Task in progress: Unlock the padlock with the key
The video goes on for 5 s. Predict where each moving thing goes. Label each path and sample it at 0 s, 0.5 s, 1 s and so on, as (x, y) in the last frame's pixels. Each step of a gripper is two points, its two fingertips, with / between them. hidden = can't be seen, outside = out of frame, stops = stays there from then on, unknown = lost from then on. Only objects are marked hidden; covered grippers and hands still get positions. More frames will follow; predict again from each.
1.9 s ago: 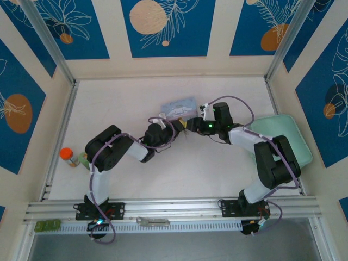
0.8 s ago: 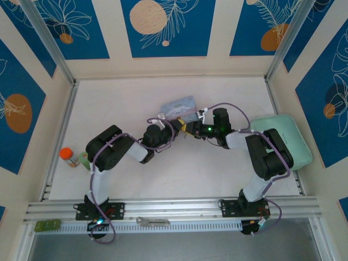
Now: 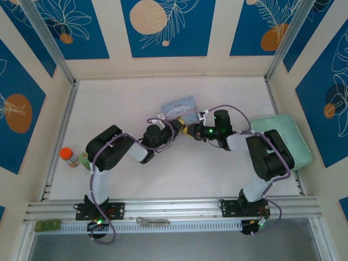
robot's left gripper: (183, 123)/(184, 122) (183, 122)/(184, 121) (181, 120)/(182, 120) (182, 118)/(183, 117) (184, 116)/(185, 116) (183, 122)/(184, 121) (178, 125)/(179, 124) stops
robot's right gripper: (184, 131)/(185, 131) (183, 130)/(183, 130) (183, 126)/(183, 126) (183, 124)/(183, 124) (185, 121)/(186, 127) (190, 120)/(194, 125) (181, 134)/(186, 134) (179, 139)/(184, 135) (178, 136)/(182, 131) (180, 131)/(180, 131) (179, 131)/(180, 130)

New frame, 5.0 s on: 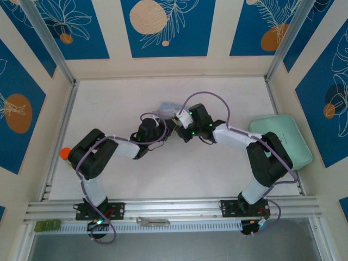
small black padlock: hidden (175, 127) (175, 133) (175, 137) hidden hidden hidden hidden hidden (169, 129) (167, 134)
robot's left gripper: (176, 125)/(177, 124) (177, 125)/(178, 124) (177, 131)/(178, 130) (174, 133)/(177, 130) (162, 138)/(166, 132) (149, 132)/(153, 125) (149, 132)/(153, 126) (150, 132)/(153, 126) (145, 127)/(149, 120) (148, 124)/(150, 119) (144, 124)/(147, 118)
robot's right gripper: (179, 131)/(180, 131) (179, 132)/(180, 132) (184, 129)/(189, 126) (187, 127)/(193, 126) (177, 133)/(184, 131) (169, 139)/(177, 134) (176, 141)/(181, 137) (177, 132)/(177, 132) (177, 131)/(177, 131) (172, 129)/(173, 129) (170, 134)/(170, 134)

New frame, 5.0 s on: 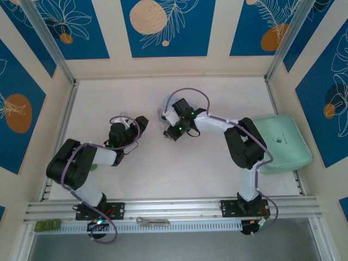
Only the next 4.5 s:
small black padlock: (167, 134) (158, 148) (153, 155) stops
silver keys on ring: (172, 139) (164, 153) (160, 161) stops
robot's left gripper: (144, 124)/(147, 118) (127, 124)/(134, 116) (115, 131)/(126, 119) (115, 132)/(126, 120) (99, 125)/(115, 115) (87, 126)/(107, 119) (89, 127)/(108, 122) (98, 125)/(117, 123) (101, 125)/(120, 125) (101, 125)/(120, 125)
robot's right gripper: (170, 134)/(170, 134) (161, 154)/(162, 154) (157, 156)/(157, 156) (156, 155)/(161, 151) (173, 119)/(189, 113) (213, 117)/(230, 117) (218, 113)/(236, 112) (221, 121)/(239, 121) stops

